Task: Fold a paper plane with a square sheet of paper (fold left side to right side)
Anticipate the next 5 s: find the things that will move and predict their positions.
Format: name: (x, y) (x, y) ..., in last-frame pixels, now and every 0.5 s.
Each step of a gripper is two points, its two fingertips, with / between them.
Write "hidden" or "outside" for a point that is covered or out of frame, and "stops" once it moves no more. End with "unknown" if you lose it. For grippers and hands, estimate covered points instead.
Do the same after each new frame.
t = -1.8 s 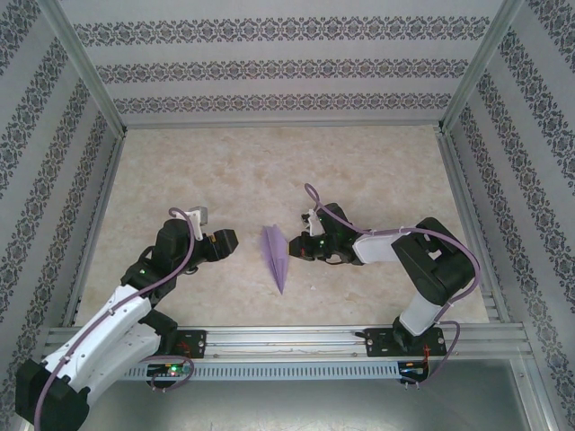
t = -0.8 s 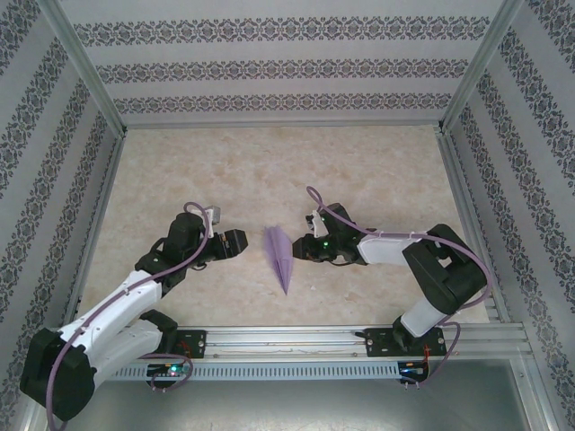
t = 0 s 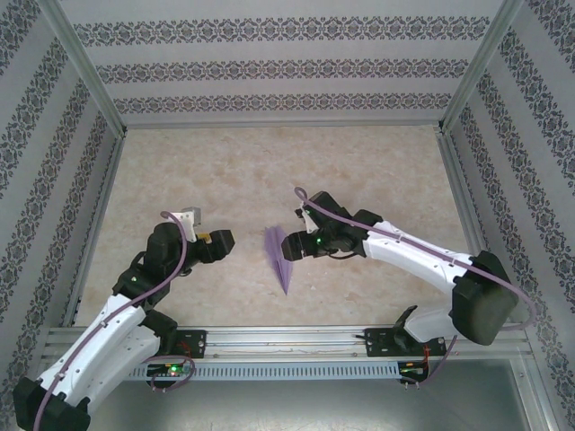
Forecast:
purple paper plane: (279, 254) (279, 254) (279, 254) (279, 254) (279, 254) (278, 255) (277, 255) (287, 243) (305, 220) (311, 210) (312, 210)
robot's left gripper: (210, 236)/(231, 234) (207, 242)/(230, 240) (206, 244)/(229, 242) (206, 244)/(229, 243) (206, 244)/(229, 243) (206, 244)/(230, 243) (206, 244)/(230, 243) (205, 245)/(229, 244) (208, 244)/(234, 246) stops
robot's right gripper: (286, 252)/(308, 248) (273, 260)/(295, 254) (274, 264)/(291, 259) (276, 265)/(287, 262) (278, 265)/(286, 263) (278, 267)/(284, 265) (278, 269)/(283, 268) (285, 260)/(285, 260) (315, 220)/(315, 220) stops

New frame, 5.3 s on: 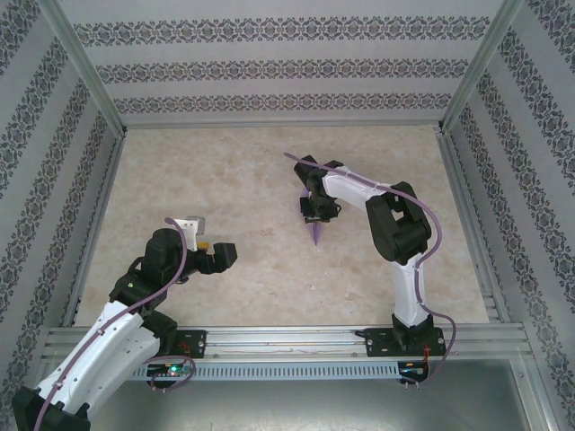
robot's left gripper: (209, 245)/(235, 247) (208, 244)/(234, 246) (207, 243)/(233, 244) (207, 243)/(233, 244) (207, 243)/(234, 244) (207, 243)/(234, 244) (203, 240)/(230, 239) (179, 227)/(208, 222) (172, 220)/(202, 213) (164, 226)/(196, 220) (162, 222)/(194, 219)
robot's right gripper: (313, 222)/(319, 222) (308, 222)/(321, 222) (310, 223)/(323, 223) (310, 222)/(325, 222) (309, 220)/(326, 220) (309, 220)/(326, 220) (312, 214)/(341, 213) (358, 214)/(393, 216) (385, 229)/(418, 235) (377, 217)/(409, 219) (368, 201)/(399, 200)

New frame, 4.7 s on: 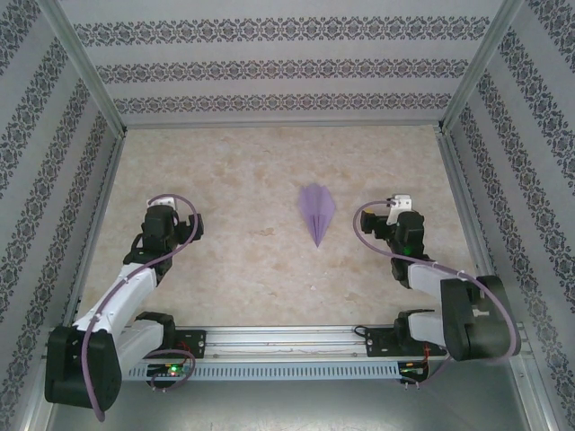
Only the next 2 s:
robot's left gripper: (161, 223)/(193, 218) (167, 219)/(198, 218) (177, 205)/(207, 207) (175, 205)/(204, 207) (172, 199)/(202, 201)
robot's right gripper: (369, 210)/(400, 211) (370, 201)/(400, 201) (372, 194)/(402, 194) stops

